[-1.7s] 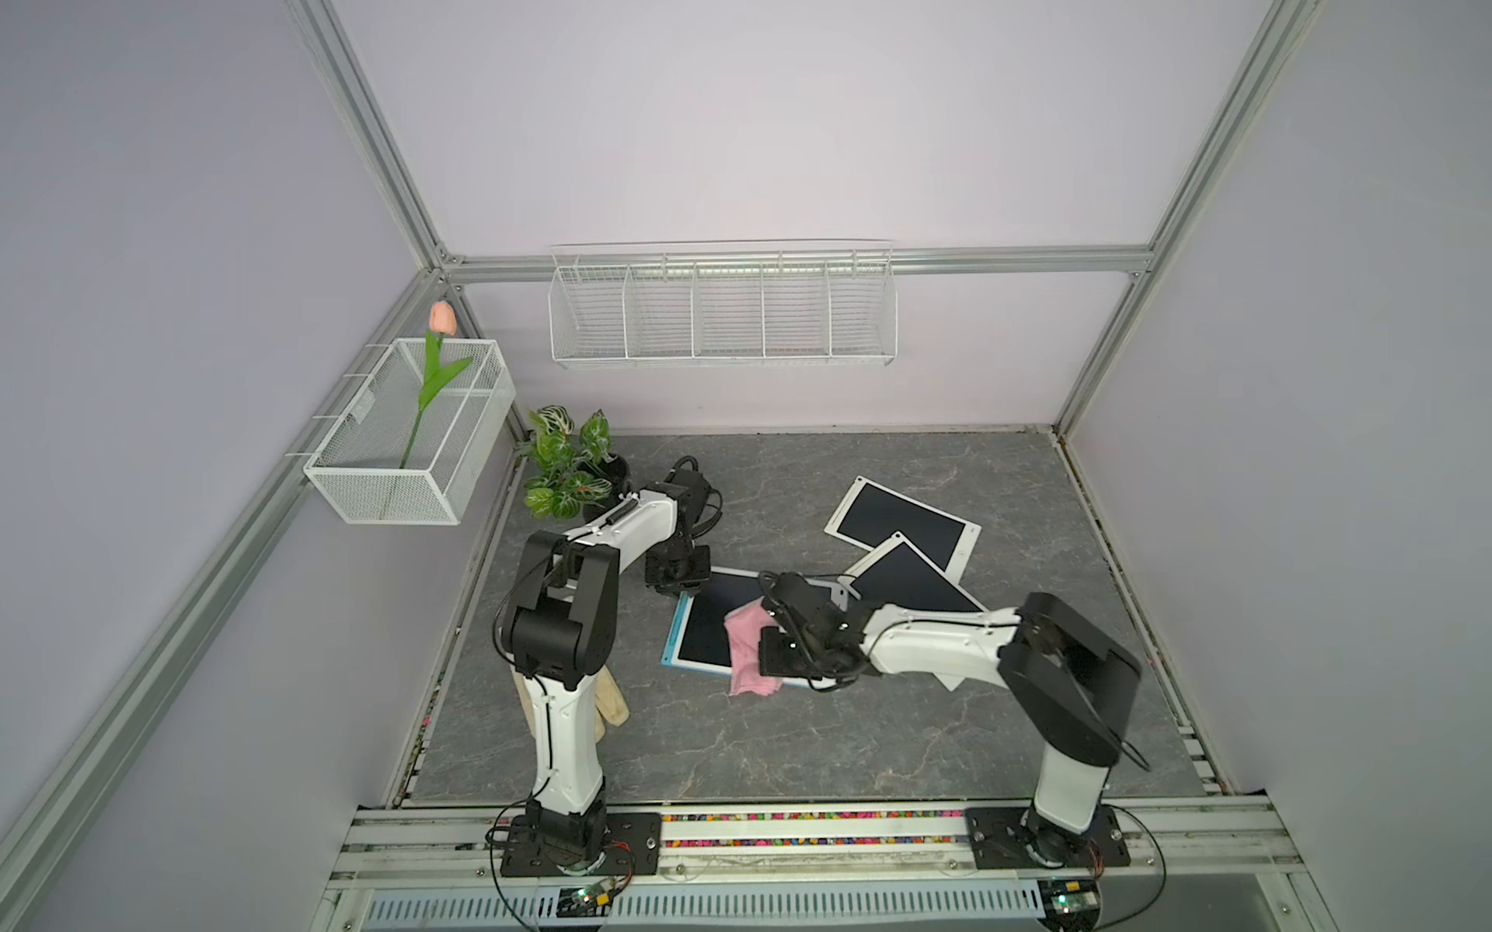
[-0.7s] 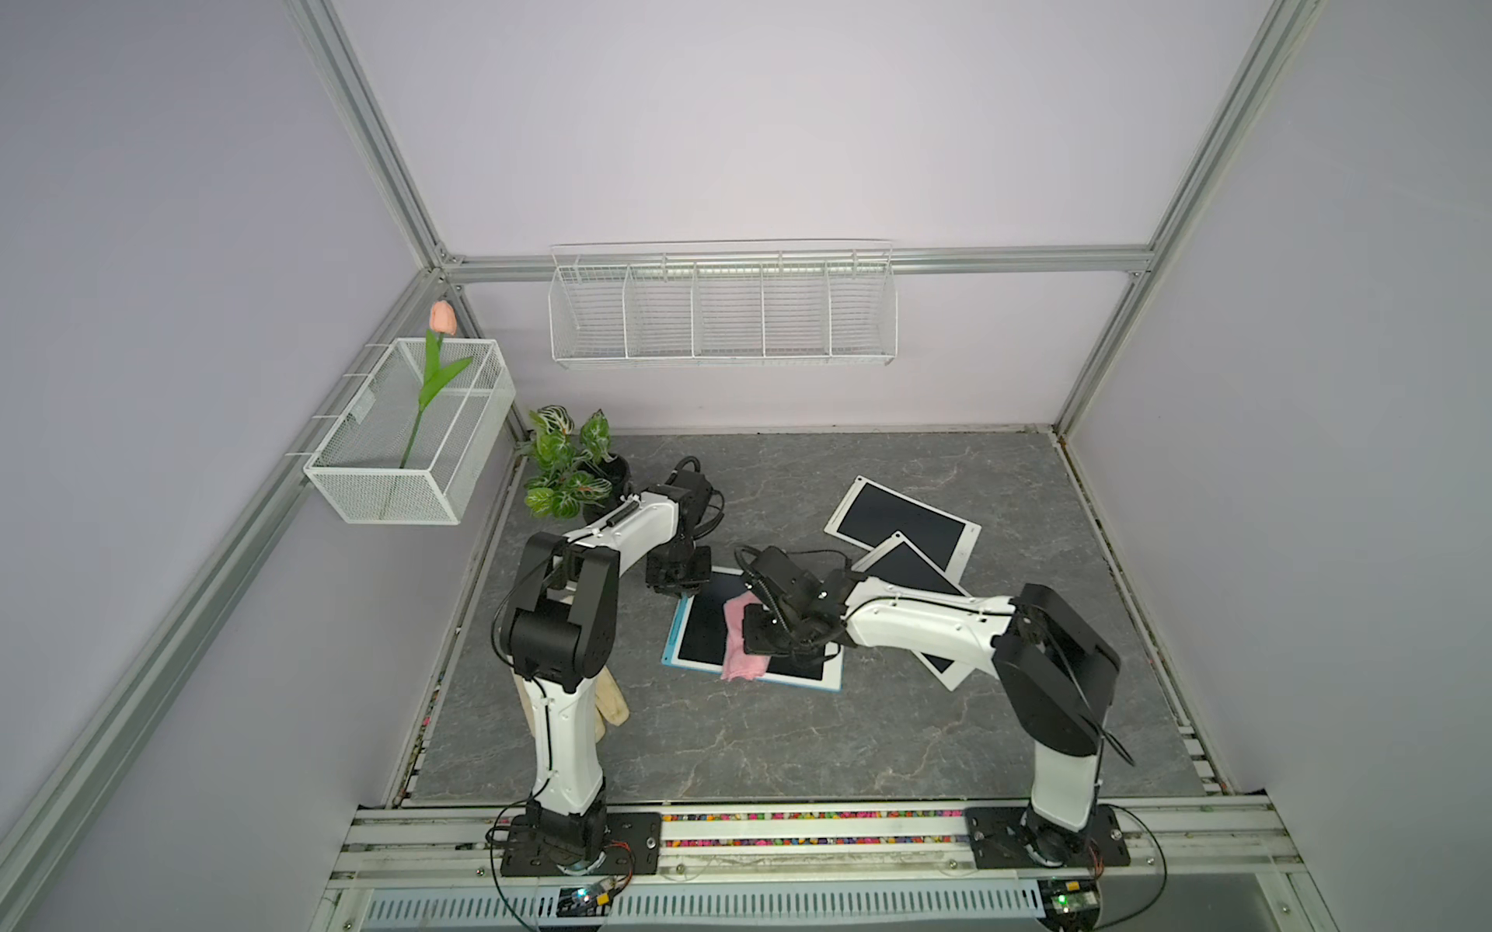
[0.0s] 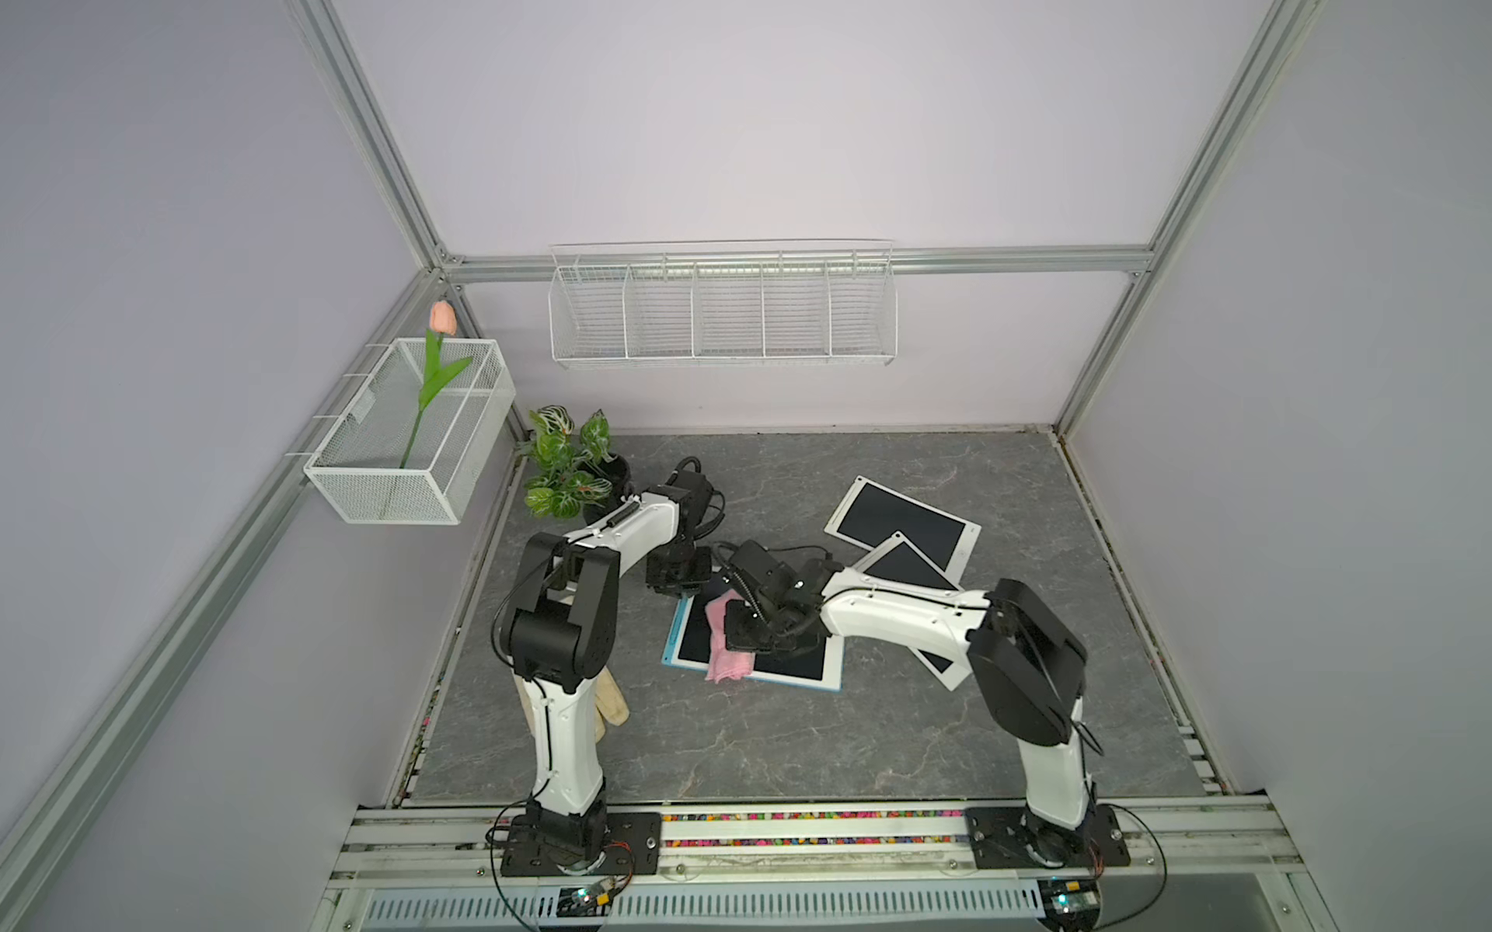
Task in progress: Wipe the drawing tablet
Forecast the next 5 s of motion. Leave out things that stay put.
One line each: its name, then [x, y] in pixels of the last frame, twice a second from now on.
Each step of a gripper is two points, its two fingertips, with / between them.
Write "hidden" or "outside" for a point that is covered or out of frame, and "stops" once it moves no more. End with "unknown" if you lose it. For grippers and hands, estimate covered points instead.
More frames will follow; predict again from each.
pink cloth: [732, 636] [823, 624] [812, 618] [836, 632] [839, 629] [834, 622] [829, 621] [828, 619] [841, 613] [853, 608] [851, 606]
robot's right gripper: [737, 641]/[739, 641] [845, 621]/[846, 621] [787, 615]/[789, 614] [851, 625]/[853, 625] [841, 638]/[843, 638] [835, 620]/[837, 620] [837, 636]/[839, 636] [811, 609]/[812, 609] [829, 618]/[831, 618] [855, 616]/[857, 616] [830, 613]/[832, 613]

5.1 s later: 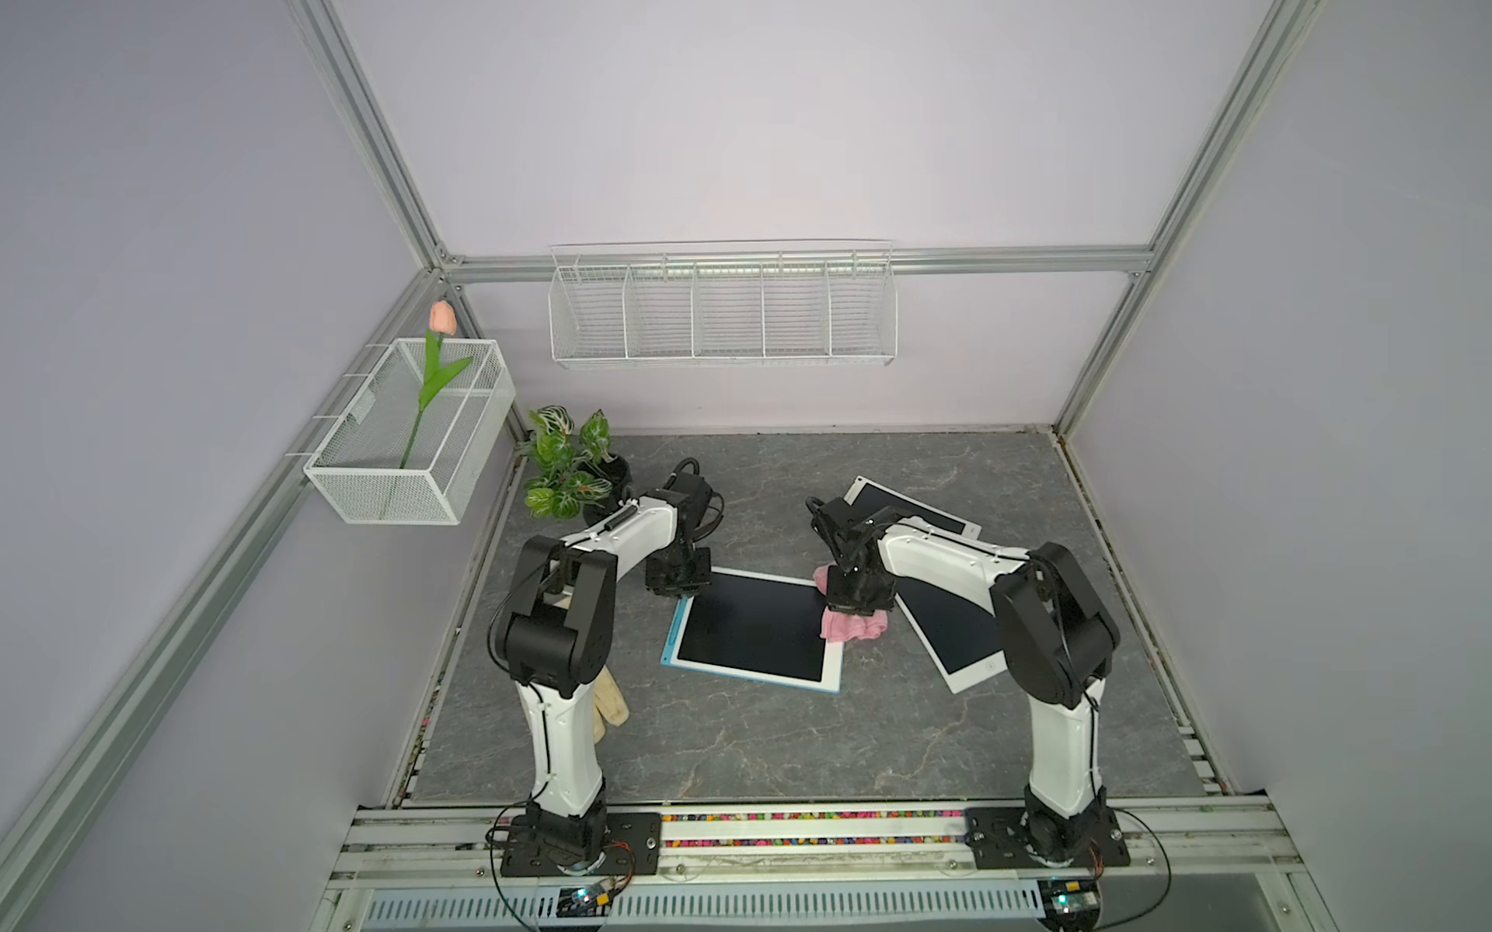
pink cloth: [851, 606] [818, 596] [834, 605] [844, 610] [844, 608] [856, 583] [853, 599] [825, 606] [821, 641] [838, 656] [851, 663]
robot's right gripper: [849, 612]/[851, 612] [822, 595]/[823, 595] [848, 611]/[849, 611] [843, 618]/[845, 618] [845, 614]/[847, 614] [858, 577]/[860, 577] [853, 602]/[855, 602] [829, 612]/[831, 612] [828, 645]/[830, 645] [821, 663]/[823, 662] [828, 669]/[830, 669]

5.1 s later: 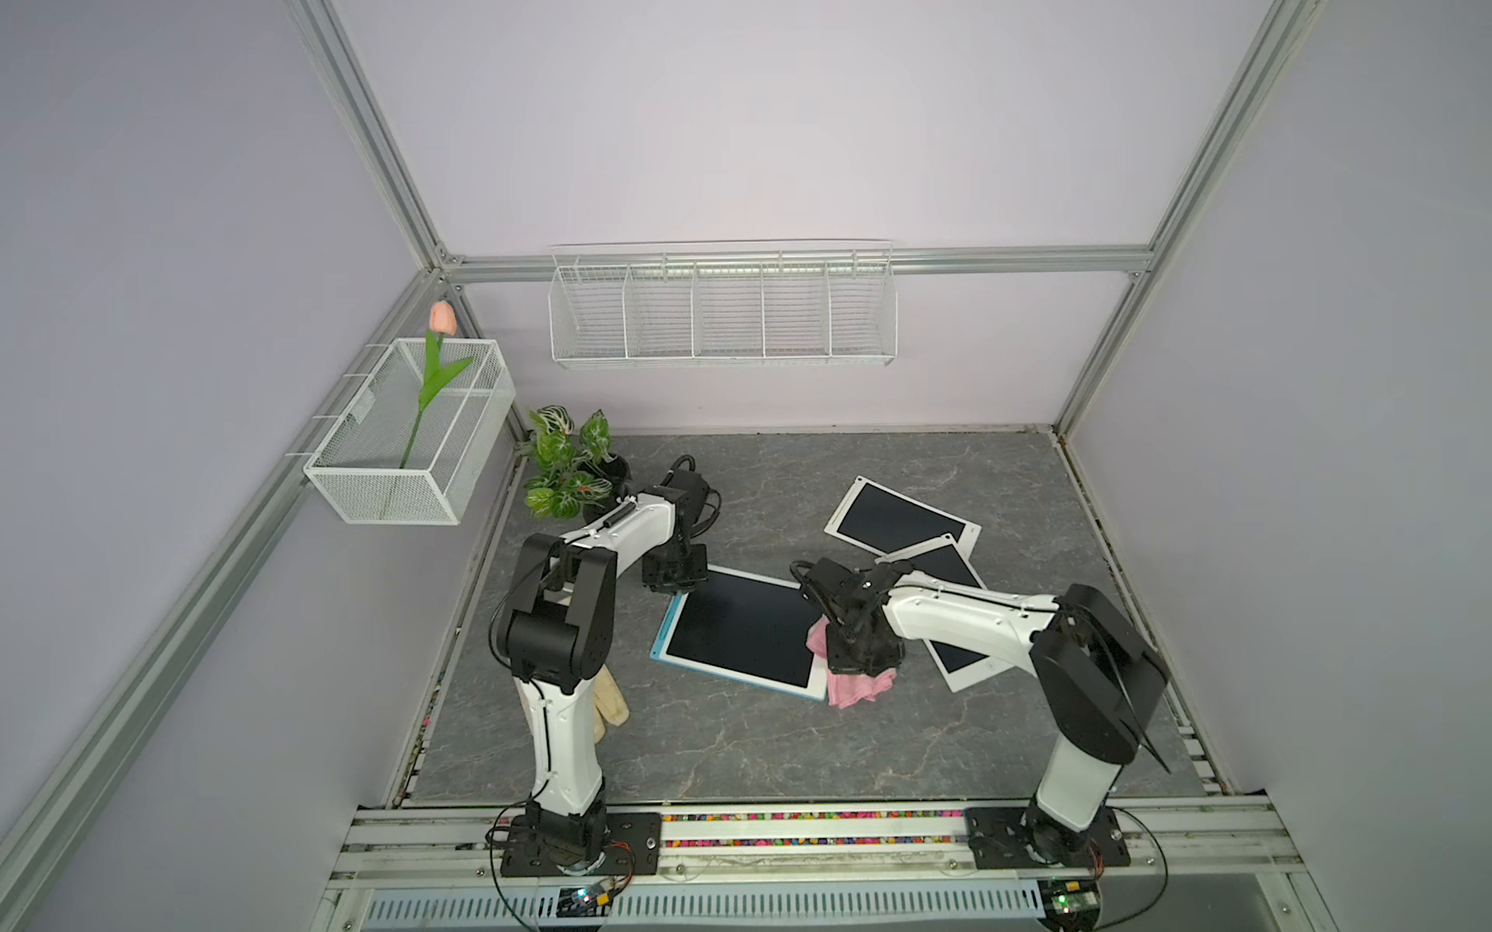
pink cloth: [853, 664] [830, 668] [791, 675] [769, 674] [777, 674] [866, 678] [882, 659] [899, 678] stops
robot's right gripper: [853, 667]/[854, 667] [826, 673]/[828, 672] [835, 678]/[837, 678] [824, 680]/[826, 680] [738, 677]/[740, 676] [864, 682]/[866, 682] [902, 668]/[904, 668] [907, 688]/[912, 688] stops

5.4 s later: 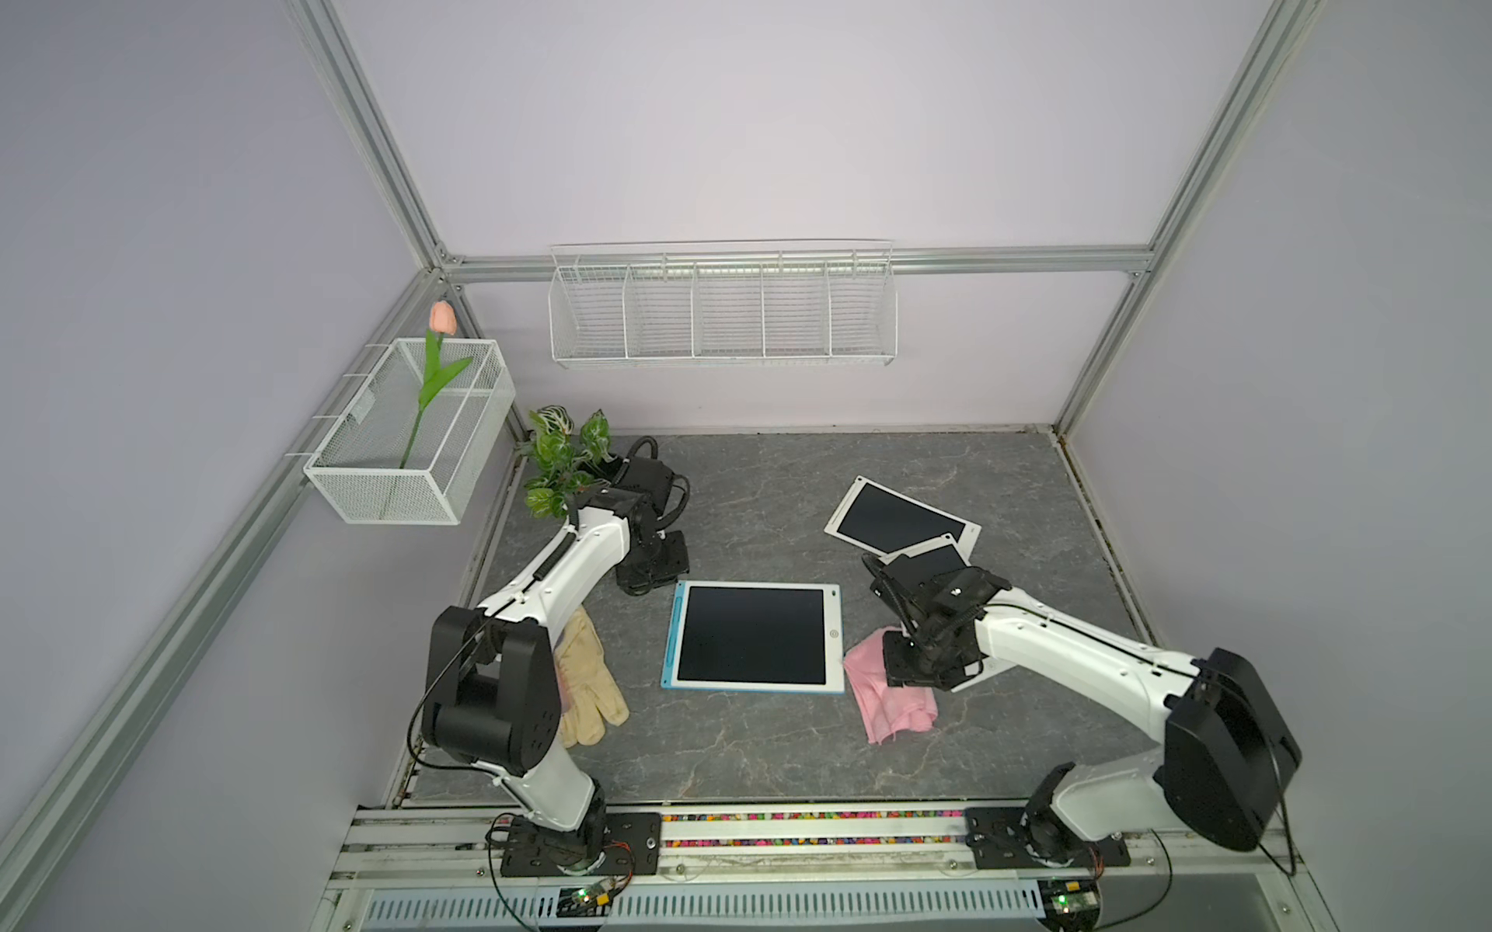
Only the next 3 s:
robot's left gripper: [664, 582]/[672, 580] [651, 585]/[663, 581] [602, 589]/[661, 563] [529, 597]/[592, 567] [530, 583]/[587, 559] [542, 586]/[598, 565] [544, 566]/[599, 546]
robot's right gripper: [890, 679]/[920, 679] [885, 640]/[939, 639] [948, 630]/[1008, 634] [1011, 580]/[1071, 590] [998, 566]/[1051, 575] [993, 572]/[1043, 580] [984, 548]/[1035, 554]

